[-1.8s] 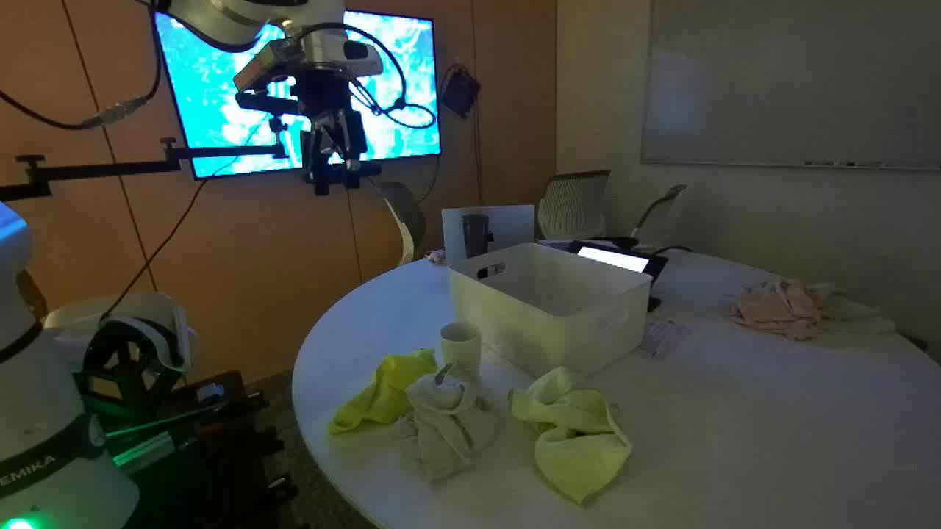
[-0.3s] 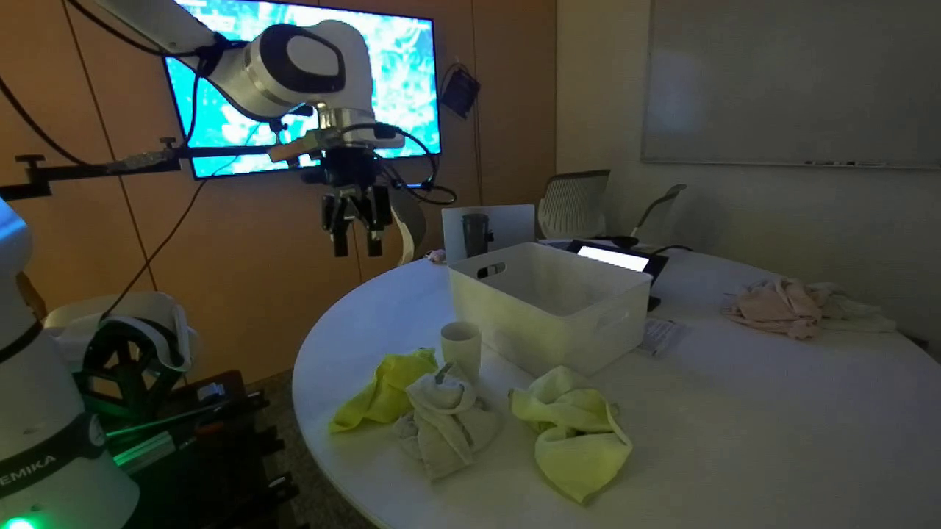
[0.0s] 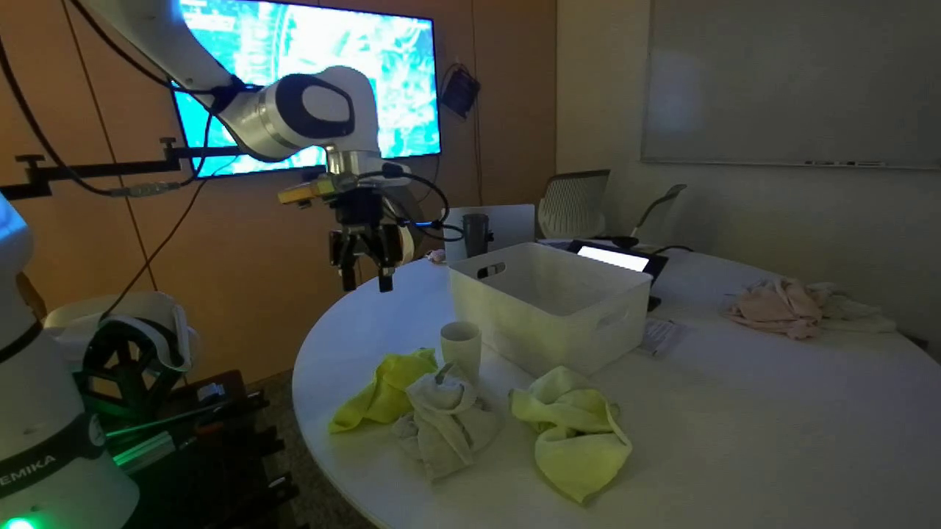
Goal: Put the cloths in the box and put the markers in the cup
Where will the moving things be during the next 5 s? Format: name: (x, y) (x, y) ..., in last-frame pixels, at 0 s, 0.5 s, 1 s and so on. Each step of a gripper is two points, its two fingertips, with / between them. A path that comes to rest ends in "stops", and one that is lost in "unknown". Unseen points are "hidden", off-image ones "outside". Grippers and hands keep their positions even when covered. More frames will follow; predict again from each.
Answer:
bright yellow cloth: (384, 391) (384, 391) (384, 391) (384, 391) (384, 391) (385, 391) (387, 388) (389, 377) (397, 326) (399, 278) (401, 274)
gripper: (388, 290)/(353, 291) (395, 329)/(359, 328) (398, 352)/(363, 349) (416, 366)/(384, 362) (429, 373)/(398, 369) (432, 376)/(407, 372) (426, 372)/(417, 370) (419, 359)/(415, 359) (413, 292)/(409, 293) (406, 235)/(402, 237) (409, 230)/(405, 232)

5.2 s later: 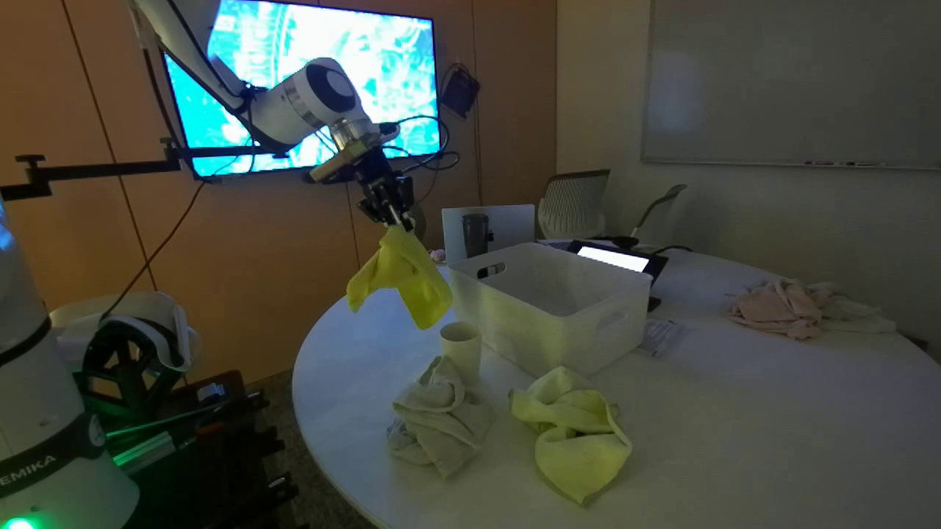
bright yellow cloth: (401, 276) (401, 357) (401, 357) (401, 357) (401, 358) (401, 360) (401, 361) (404, 361) (415, 350) (428, 293) (423, 229)
gripper: (411, 229)/(401, 234) (417, 222)/(388, 236) (420, 269)/(385, 282) (421, 326)/(384, 336) (423, 348)/(385, 356) (420, 372)/(381, 377) (420, 382)/(386, 383) (408, 389)/(397, 389) (409, 363)/(409, 363) (416, 273)/(415, 273) (408, 197)/(408, 197)

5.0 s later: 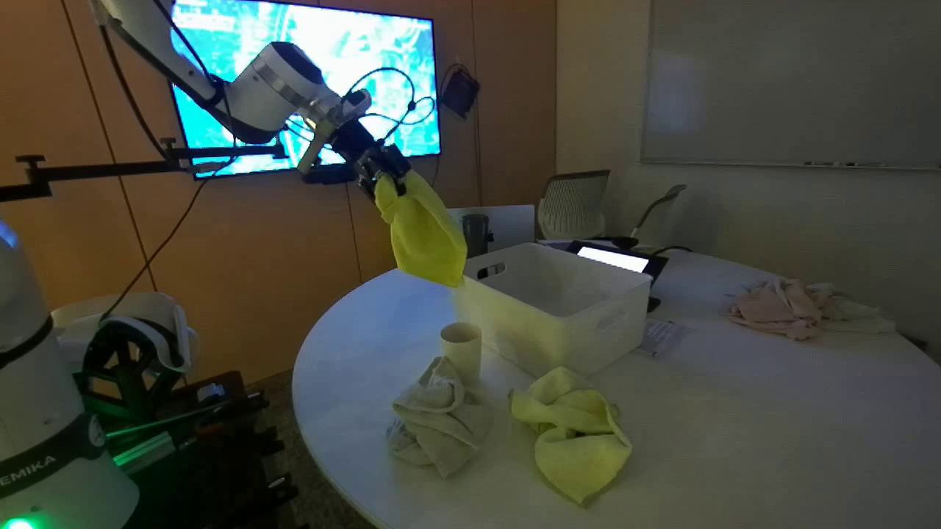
bright yellow cloth: (423, 229) (424, 226) (455, 221) (463, 223) (477, 228) (491, 233) hidden hidden hidden hidden hidden
gripper: (408, 197)/(408, 197) (419, 186)/(419, 187) (431, 174)/(431, 175) (442, 178)/(442, 179) (462, 187)/(461, 188) (489, 192)/(488, 194) (509, 200)/(509, 201) (513, 210)/(506, 219) (505, 215)/(487, 229) (474, 248)/(449, 257) (438, 286)/(408, 289)

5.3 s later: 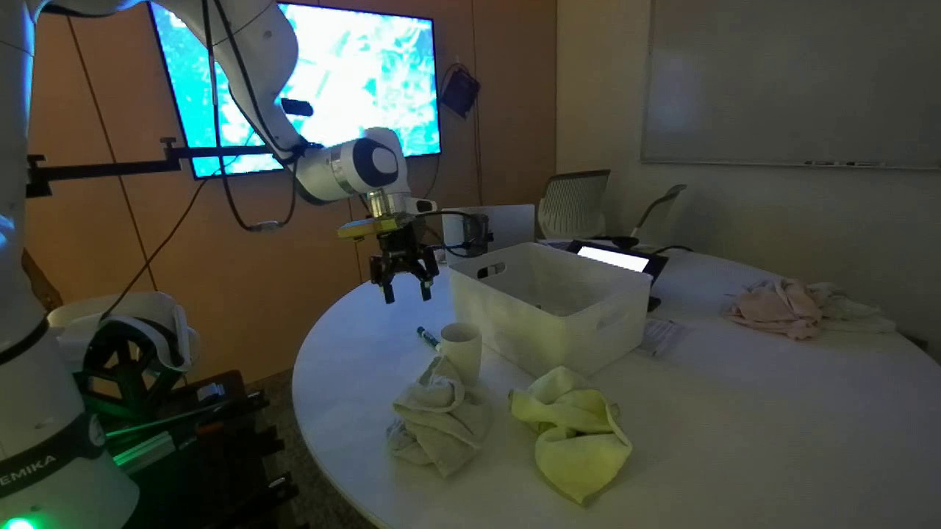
gripper: (427, 299)/(393, 302) (412, 310)/(373, 316) (405, 315)/(367, 322) (411, 317)/(373, 326) (413, 320)/(376, 330) (416, 319)/(380, 330) (421, 324)/(385, 334) (428, 327)/(393, 337) (435, 329)/(400, 339) (440, 335)/(405, 344) (443, 338)/(407, 346)

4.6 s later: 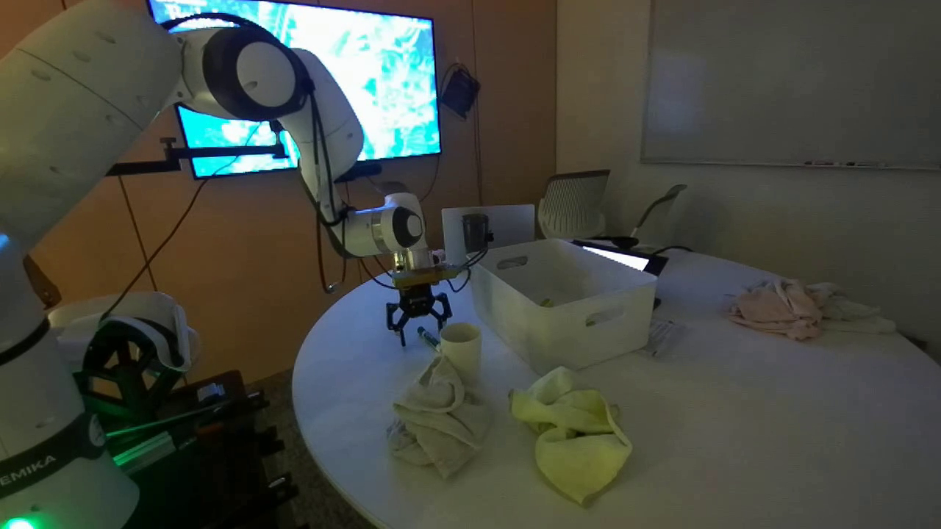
green-capped marker: (432, 342) (432, 342) (432, 342) (429, 344) (428, 344) (424, 324) (421, 305) (428, 301) (445, 301) (457, 311) (463, 328)
gripper: (441, 336)/(406, 345) (443, 338)/(407, 346) (442, 339)/(411, 346) (435, 343)/(422, 345) (433, 343)/(423, 345) (424, 327)/(413, 329) (421, 302)/(410, 305) (435, 299)/(425, 301) (453, 296)/(443, 298) (467, 304)/(456, 305) (472, 323)/(461, 324)

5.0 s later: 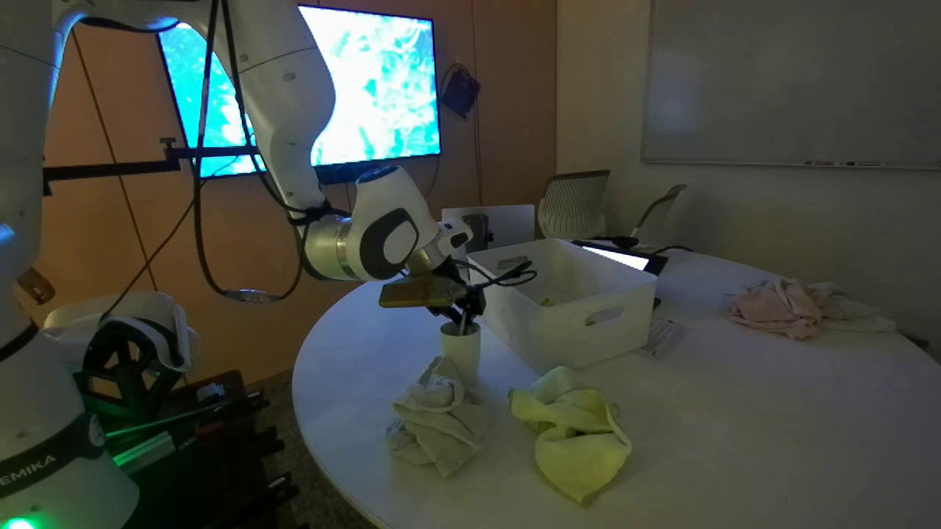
white mug: (460, 353) (463, 351) (465, 338) (464, 324) (441, 318) (428, 345) (437, 345) (446, 344) (453, 345) (463, 353) (465, 354)
gripper: (472, 323)/(461, 324) (476, 331)/(458, 331) (484, 327)/(456, 327) (479, 301)/(451, 304) (454, 296)/(426, 301) (447, 325)/(418, 329) (447, 330)/(437, 331) (449, 329)/(448, 329) (455, 333)/(455, 333) (462, 346)/(462, 346) (465, 348)/(465, 348)

